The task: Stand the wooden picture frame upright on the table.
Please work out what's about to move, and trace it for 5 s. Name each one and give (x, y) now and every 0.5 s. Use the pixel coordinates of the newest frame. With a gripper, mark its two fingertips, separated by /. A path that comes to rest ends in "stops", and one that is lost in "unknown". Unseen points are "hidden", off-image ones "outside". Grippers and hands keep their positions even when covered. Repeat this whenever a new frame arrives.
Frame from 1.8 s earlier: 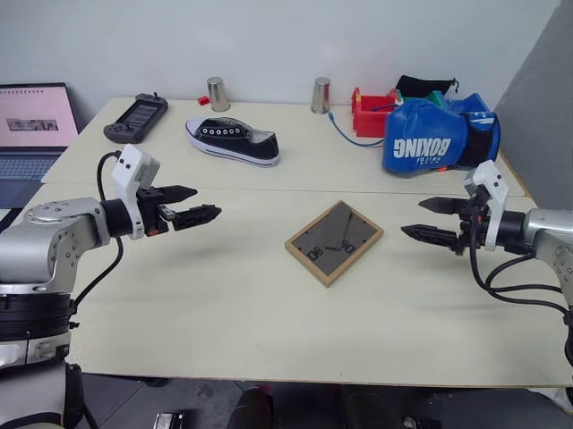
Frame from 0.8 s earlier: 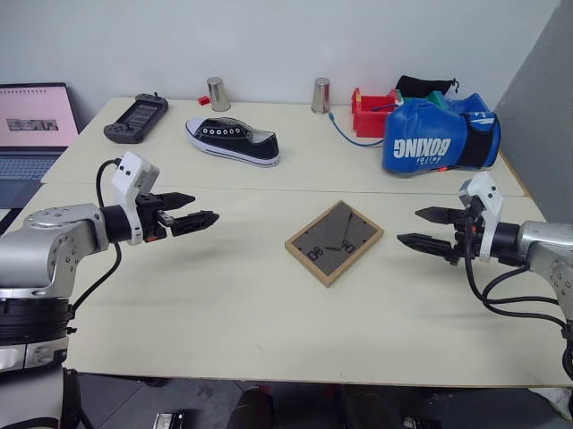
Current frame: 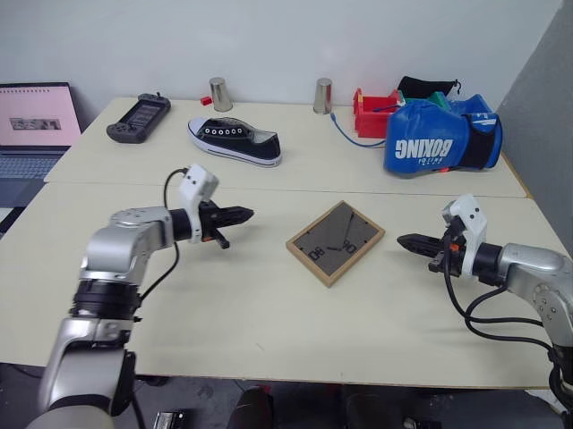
wooden picture frame: (334, 243) (334, 243) (323, 239) (310, 252) (303, 253) (291, 254) (284, 255) (283, 255) (283, 255) (283, 255) (271, 252)
left gripper: (253, 213)/(252, 211) (287, 231)/(286, 229) (291, 248)/(290, 247) (282, 264)/(281, 262) (269, 252)/(268, 250) (258, 244)/(257, 242) (242, 239)/(241, 237) (240, 246)/(239, 247) (254, 262)/(248, 265) (259, 260)/(248, 267) (261, 261)/(248, 267)
right gripper: (397, 240)/(398, 238) (381, 247)/(383, 245) (355, 237)/(355, 235) (339, 248)/(340, 246) (332, 249)/(333, 248) (321, 255)/(322, 253) (333, 253)/(334, 251) (346, 251)/(347, 250) (331, 251)/(332, 249) (317, 256)/(318, 254) (303, 257)/(304, 255)

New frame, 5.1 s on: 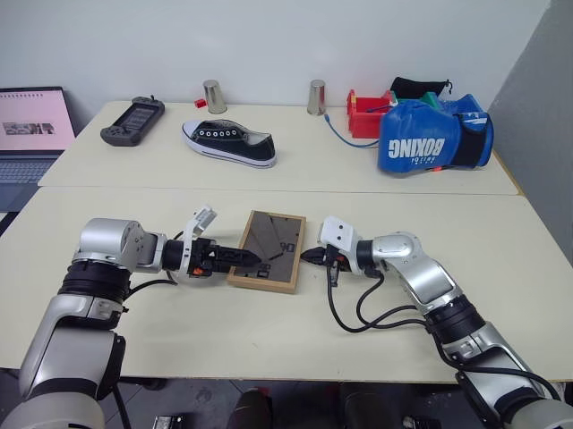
wooden picture frame: (269, 251) (269, 251) (262, 249) (259, 248) (264, 240) (274, 223) (290, 206) (291, 204) (291, 210) (288, 217) (285, 223)
left gripper: (261, 261)/(248, 267) (262, 261)/(249, 267) (264, 262)/(252, 268) (265, 265)/(256, 269) (269, 267)/(265, 270) (283, 253)/(279, 256) (305, 236)/(302, 240) (307, 236)/(304, 240) (309, 242)/(305, 247) (304, 249)/(300, 253) (299, 256)/(295, 260)
right gripper: (300, 256)/(301, 255) (301, 256)/(302, 255) (293, 260)/(294, 258) (290, 260)/(291, 258) (299, 251)/(300, 250) (336, 221)/(336, 219) (308, 191)/(314, 174) (300, 197)/(306, 183) (282, 199)/(290, 181) (316, 205)/(322, 183) (350, 211)/(353, 185)

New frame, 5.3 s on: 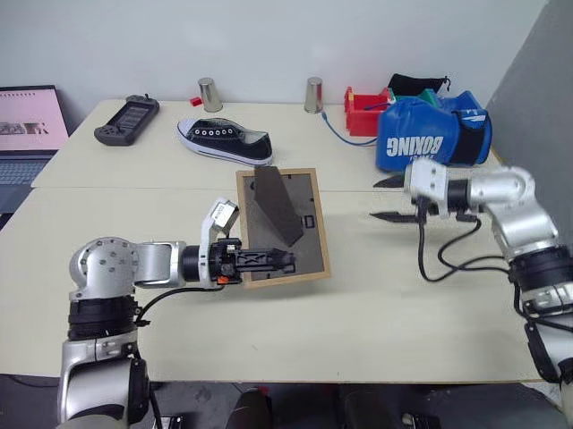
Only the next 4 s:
wooden picture frame: (283, 227) (289, 231) (294, 237) (297, 241) (299, 240) (309, 238) (319, 235) (289, 227) (259, 219)
left gripper: (295, 260)/(292, 264) (299, 258)/(295, 262) (304, 265)/(299, 268) (306, 269)/(301, 271) (309, 266)/(301, 272) (299, 267)/(289, 271) (265, 273)/(249, 254) (256, 264)/(230, 244) (246, 255)/(210, 234)
right gripper: (370, 214)/(372, 186) (334, 202)/(338, 222) (310, 200)/(316, 232) (293, 207)/(301, 232) (293, 216)/(298, 224) (305, 215)/(308, 223) (320, 217)/(322, 224) (289, 228)/(293, 229) (259, 238)/(263, 235)

